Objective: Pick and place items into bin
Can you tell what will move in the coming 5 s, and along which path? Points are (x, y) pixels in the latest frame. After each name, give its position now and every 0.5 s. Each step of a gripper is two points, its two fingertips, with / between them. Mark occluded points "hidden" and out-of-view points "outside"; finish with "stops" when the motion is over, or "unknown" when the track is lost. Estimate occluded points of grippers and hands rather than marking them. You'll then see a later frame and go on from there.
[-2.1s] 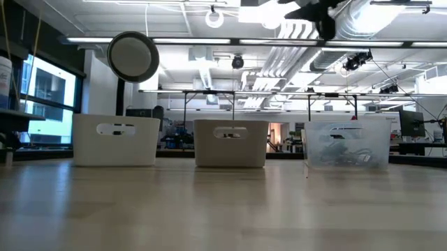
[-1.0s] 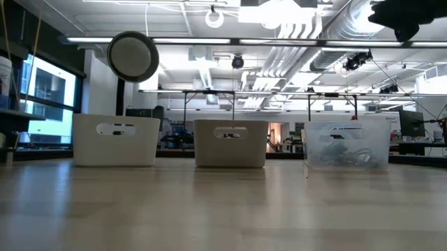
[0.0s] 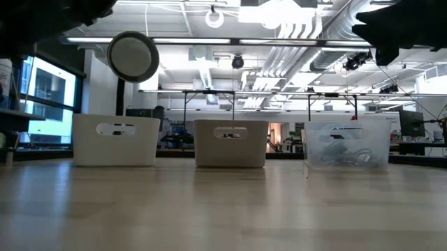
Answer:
robot's right gripper: (356, 16)/(351, 26) (355, 21)/(350, 31) (355, 24)/(350, 33) (355, 16)/(351, 25) (356, 48)/(351, 56) (352, 53)/(347, 61) stops

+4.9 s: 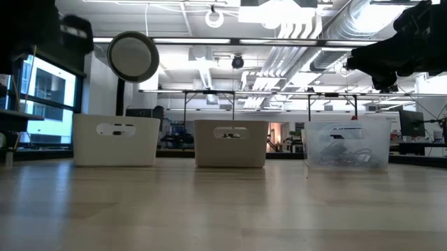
robot's left gripper: outside outside outside outside (88, 17)/(88, 17) outside outside (81, 12)/(81, 12) (86, 26)/(86, 26) (91, 26)/(91, 26) (86, 19)/(86, 19)

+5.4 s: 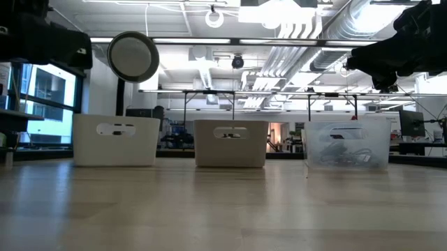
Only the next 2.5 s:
robot's left gripper: (84, 18)/(84, 18) (83, 17)/(83, 17) (101, 30)/(101, 30) stops

